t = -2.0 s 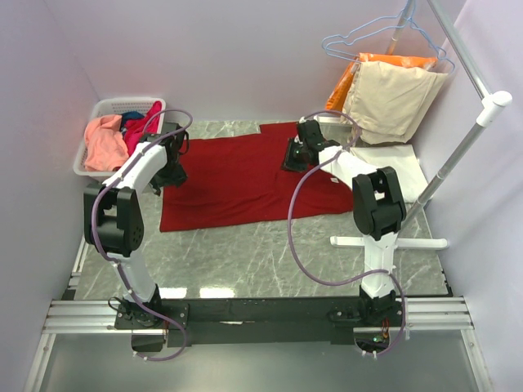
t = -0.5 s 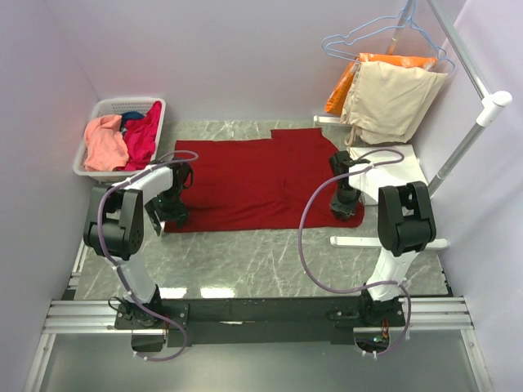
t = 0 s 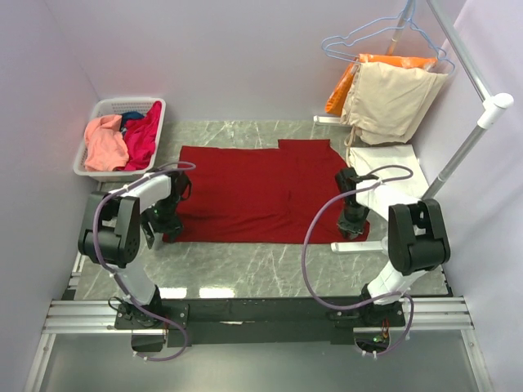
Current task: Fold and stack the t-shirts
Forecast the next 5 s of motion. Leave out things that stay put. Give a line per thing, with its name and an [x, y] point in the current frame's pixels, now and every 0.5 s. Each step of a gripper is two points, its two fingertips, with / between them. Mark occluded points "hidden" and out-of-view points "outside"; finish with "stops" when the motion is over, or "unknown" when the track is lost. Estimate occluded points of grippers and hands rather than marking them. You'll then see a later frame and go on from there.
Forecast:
robot's left gripper: [150, 247]/[168, 242] [159, 181]/[177, 172] [181, 162]/[196, 156] [181, 154]/[196, 148] [180, 152]/[185, 149] [183, 150]/[184, 150] [185, 151]/[185, 151] [187, 155]/[188, 154] [189, 159]/[190, 159] [190, 162]/[190, 162] [187, 154]/[187, 154]
robot's right gripper: [348, 238]/[350, 239] [344, 178]/[351, 182] [323, 159]/[329, 162] [319, 145]/[324, 147] [318, 135]/[323, 137] [327, 137]/[333, 140] [321, 132]/[330, 138] [320, 135]/[327, 140] [322, 144]/[327, 148] [325, 148]/[325, 148] [334, 138]/[334, 138]

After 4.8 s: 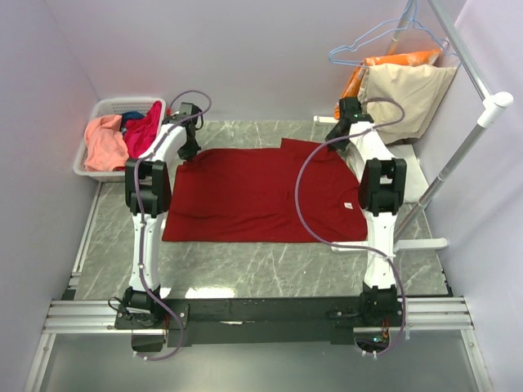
dark red t-shirt: [266, 195] [266, 195] [267, 199] [267, 208] stops
robot's left gripper: [189, 160]/[189, 160] [183, 145]/[183, 145] [182, 154]/[182, 154] [172, 183]/[172, 183] [166, 205]/[169, 203] [169, 204]/[172, 202] [182, 196]/[185, 195] [180, 203]/[181, 202] [179, 202]/[179, 202] [177, 212]/[177, 212] [175, 207]/[182, 204]
robot's right gripper: [330, 147]/[330, 147] [337, 140]/[337, 140] [340, 157]/[340, 157] [340, 180]/[340, 180] [340, 193]/[343, 195] [343, 193]/[347, 196] [337, 186]/[341, 189] [333, 185]/[336, 188] [327, 188]/[330, 190] stops

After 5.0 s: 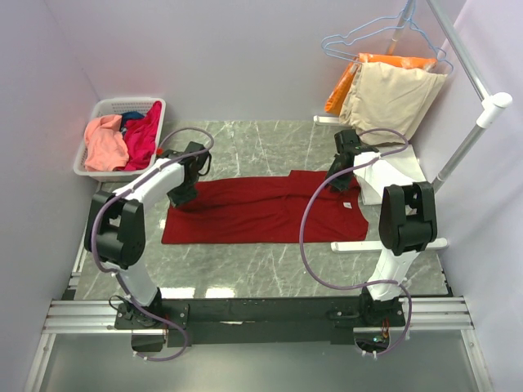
robot's left gripper: [175, 207]/[182, 203] [173, 206]/[180, 202] [175, 205]/[175, 205] [169, 202]/[169, 202] [158, 226]/[171, 220] [160, 207]/[177, 199] stops
robot's right gripper: [327, 189]/[329, 190] [327, 190]/[329, 191] [327, 190]/[329, 191] [327, 190]/[329, 191] [330, 183]/[333, 185] [329, 168]/[334, 171] [333, 167]/[339, 169] [329, 171]/[335, 173] stops

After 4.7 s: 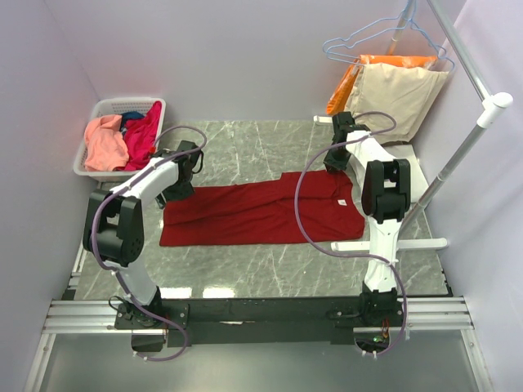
dark red t-shirt: [266, 211] [266, 211] [266, 212] [265, 212] [264, 213] [264, 213] [263, 207] [260, 196] [260, 192] stops
robot's left gripper: [162, 207]/[179, 200] [164, 205]/[181, 198] [170, 197]/[187, 190] [172, 200]/[188, 194] [171, 198]/[187, 193] [171, 197]/[187, 192] [171, 192]/[187, 188] [168, 174]/[183, 168] [172, 160]/[188, 153] [179, 145]/[199, 138] [182, 175]/[202, 168]
robot's right gripper: [329, 172]/[329, 172] [338, 167]/[338, 167] [336, 211]/[336, 211] [345, 217]/[345, 217] [353, 231]/[357, 234] [335, 199]/[338, 201] [329, 190]/[332, 192] [330, 182]/[332, 183] [340, 176]/[342, 177] [310, 159]/[317, 162] [292, 181]/[301, 184]

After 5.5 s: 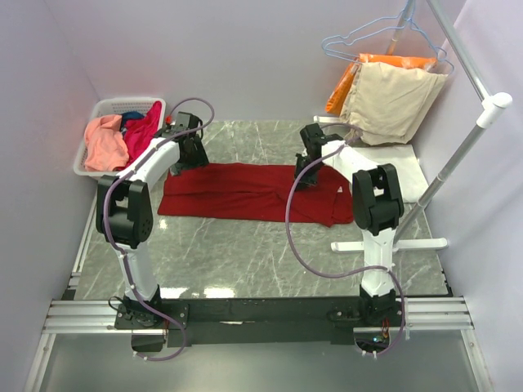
dark red t-shirt: [260, 192] [260, 193] [261, 194] [261, 194] [260, 195] [254, 200] [250, 204] stops
robot's left gripper: [182, 174]/[201, 167] [182, 174]/[201, 167] [181, 176]/[200, 170] [186, 181]/[207, 176] [185, 197]/[207, 193] [181, 212]/[203, 208] [183, 232]/[207, 229] [188, 206]/[215, 198] [231, 179]/[254, 182] [265, 175]/[285, 184] [274, 176]/[294, 185]
robot's right gripper: [293, 191]/[293, 191] [287, 203]/[287, 203] [272, 219]/[276, 220] [296, 193]/[306, 195] [303, 200]/[312, 203] [303, 194]/[310, 196] [302, 184]/[310, 185] [315, 162]/[323, 165] [326, 148]/[337, 152] [343, 174]/[353, 180] [340, 174]/[349, 179]

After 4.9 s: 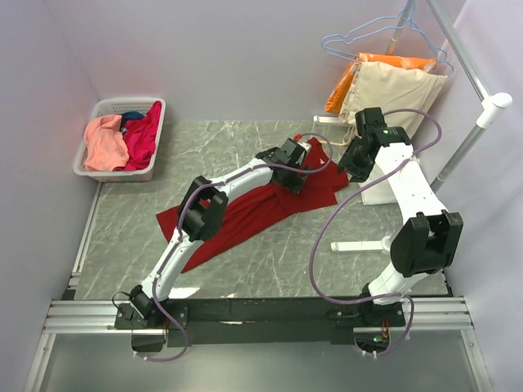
dark red t-shirt: [250, 203] [237, 195] [226, 189] [226, 189] [226, 189] [226, 189] [232, 195] [241, 205] [253, 212] [257, 215] [257, 215]
robot's left gripper: [276, 179]/[295, 189] [254, 169]/[277, 170] [231, 160]/[253, 157] [225, 123]/[251, 119] [164, 142]/[189, 134] [134, 145]/[157, 132] [137, 147]/[161, 135] [141, 147]/[164, 135] [157, 147]/[180, 136] [217, 170]/[241, 166] [244, 185]/[268, 182]
robot's right gripper: [341, 174]/[350, 180] [338, 174]/[346, 179] [336, 175]/[344, 180] [282, 197]/[292, 197] [221, 219]/[234, 213] [199, 241]/[212, 230] [214, 252]/[226, 242] [248, 267]/[259, 256] [272, 274]/[285, 266] [260, 235]/[276, 230] [295, 208]/[311, 210]

